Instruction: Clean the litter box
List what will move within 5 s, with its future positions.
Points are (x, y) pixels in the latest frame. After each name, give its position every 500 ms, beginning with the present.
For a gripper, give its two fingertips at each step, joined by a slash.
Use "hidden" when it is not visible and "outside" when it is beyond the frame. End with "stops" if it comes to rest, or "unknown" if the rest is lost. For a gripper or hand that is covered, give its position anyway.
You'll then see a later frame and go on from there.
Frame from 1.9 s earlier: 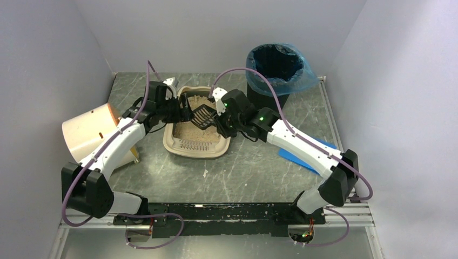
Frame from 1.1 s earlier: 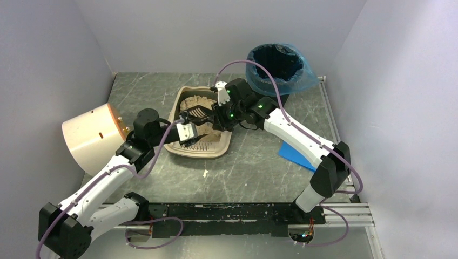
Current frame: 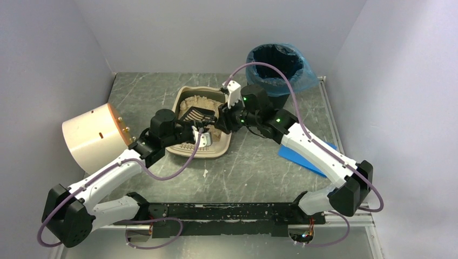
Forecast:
black slotted litter scoop: (203, 117) (204, 117) (205, 118) (210, 113) (210, 113) (198, 114) (196, 116) stops
robot's left gripper: (208, 122)/(209, 127) (207, 121)/(208, 127) (206, 119)/(208, 129) (194, 103)/(210, 117) (168, 98)/(183, 97) (171, 99)/(180, 96) (175, 104)/(183, 102) stops
robot's right gripper: (214, 126)/(220, 121) (217, 126)/(223, 121) (220, 128)/(222, 125) (226, 123)/(229, 120) (222, 122)/(226, 120) (209, 119)/(212, 116) (209, 120)/(211, 118) (203, 120)/(206, 117) (202, 120)/(205, 118) (202, 122)/(205, 120) (205, 128)/(208, 126)

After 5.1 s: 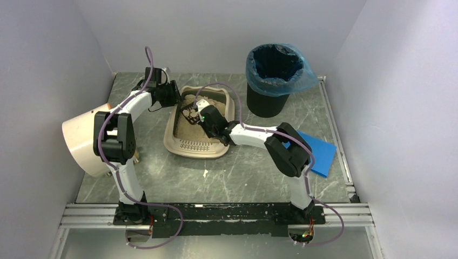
black slotted litter scoop: (194, 115) (200, 114) (206, 115) (207, 116) (206, 113) (207, 113) (207, 114) (207, 114) (205, 112) (203, 110) (204, 99)
large tan litter clump: (190, 111) (197, 111) (204, 111) (203, 112) (201, 108) (203, 110) (204, 111) (205, 112) (203, 111) (201, 109) (202, 98)
robot's left gripper: (177, 104)/(185, 102) (176, 104)/(187, 101) (173, 96)/(188, 91) (160, 92)/(178, 87) (157, 100)/(176, 96) (158, 96)/(176, 91) (158, 98)/(176, 93) (158, 100)/(176, 96) (161, 105)/(179, 102) (161, 110)/(179, 108) (160, 108)/(179, 107)
robot's right gripper: (207, 128)/(210, 126) (212, 127)/(215, 125) (220, 129)/(223, 127) (224, 133)/(227, 130) (217, 130)/(220, 128) (215, 134)/(218, 132) (221, 127)/(224, 125) (219, 130)/(222, 127) (218, 129)/(221, 127) (218, 126)/(221, 124) (217, 118)/(220, 116)

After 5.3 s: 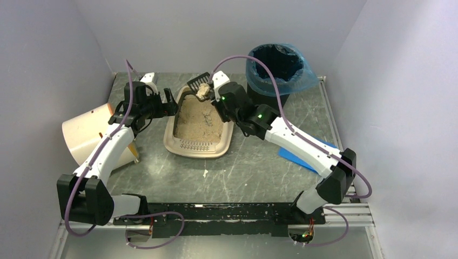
black slotted litter scoop: (205, 91) (238, 64) (265, 55) (272, 63) (277, 61) (280, 62) (280, 61) (279, 62) (280, 57) (269, 60) (243, 79)
large tan litter clump: (203, 89) (234, 62) (262, 53) (272, 62) (281, 67) hidden hidden hidden hidden hidden hidden
robot's left gripper: (160, 108)/(179, 107) (161, 108)/(179, 107) (160, 108)/(179, 107) (161, 108)/(180, 107) (161, 108)/(179, 107) (160, 108)/(179, 107) (159, 108)/(179, 107) (159, 109)/(179, 107) (162, 116)/(180, 113) (168, 122)/(184, 120) (178, 132)/(192, 130)
robot's right gripper: (219, 108)/(223, 106) (245, 84)/(249, 83) (267, 72)/(271, 73) (270, 80)/(272, 82) (276, 76)/(277, 79) (279, 77)/(278, 80) (281, 74)/(279, 77) (281, 78)/(279, 81) (282, 70)/(281, 73) (267, 79)/(269, 82) (245, 100)/(248, 101)

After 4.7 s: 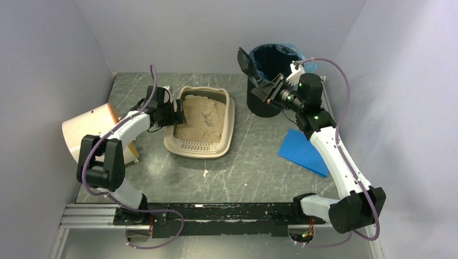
black slotted litter scoop: (250, 68) (238, 89) (226, 107) (222, 120) (221, 127) (219, 127) (217, 123) (215, 118) stops
beige litter box: (199, 122) (213, 126) (218, 128) stops
small tan litter clump: (208, 119) (216, 122) (219, 123) hidden hidden hidden hidden hidden hidden hidden (211, 112)
robot's left gripper: (171, 124)/(187, 121) (190, 142)/(205, 140) (180, 127)/(197, 122) (172, 102)/(187, 96) (178, 109)/(192, 105) (180, 111)/(193, 108) stops
robot's right gripper: (253, 90)/(256, 92) (242, 107)/(245, 107) (230, 124)/(234, 123) (231, 128)/(235, 126) (232, 135)/(235, 133) (230, 137)/(233, 135) (224, 129)/(228, 127) (222, 126)/(225, 124) (222, 125)/(225, 124) (224, 127)/(227, 125) (226, 128)/(229, 127)

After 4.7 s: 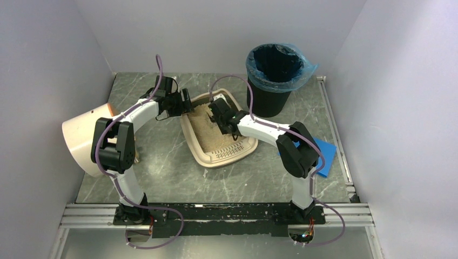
small tan litter clump: hidden (211, 112) (211, 111) (213, 110) (217, 114) (214, 117) (215, 118) (216, 119) (218, 120) (220, 120) (214, 117)
robot's left gripper: (181, 114)/(194, 111) (181, 114)/(194, 111) (182, 114)/(194, 111) (182, 112)/(195, 108) (185, 104)/(198, 99) (178, 101)/(192, 96) (176, 107)/(190, 103) (172, 108)/(187, 104) stops
robot's right gripper: (225, 127)/(228, 126) (226, 129)/(230, 127) (227, 129)/(230, 127) (227, 128)/(230, 126) (234, 138)/(238, 136) (229, 138)/(233, 136) (230, 141)/(234, 139) (230, 139)/(233, 136) (234, 138)/(237, 136) (234, 137)/(236, 135) (228, 135)/(231, 133)

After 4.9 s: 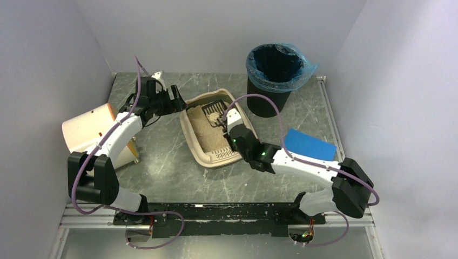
black slotted litter scoop: (218, 117) (217, 124) (217, 126) (214, 125) (218, 122) (218, 123) (218, 123) (215, 124) (212, 118) (220, 101) (230, 75)
small tan litter clump: (214, 117) (212, 123) (212, 124) (212, 122) (217, 119) (216, 120) (216, 121) (212, 123) (208, 116) (217, 99) (225, 73)
robot's right gripper: (229, 135)/(232, 133) (226, 140)/(229, 139) (226, 141)/(229, 141) (228, 139)/(231, 136) (229, 140)/(233, 138) (230, 141)/(234, 139) (230, 141)/(233, 139) (224, 141)/(227, 139) (225, 139)/(228, 136) (231, 118)/(235, 117) (243, 91)/(247, 90)

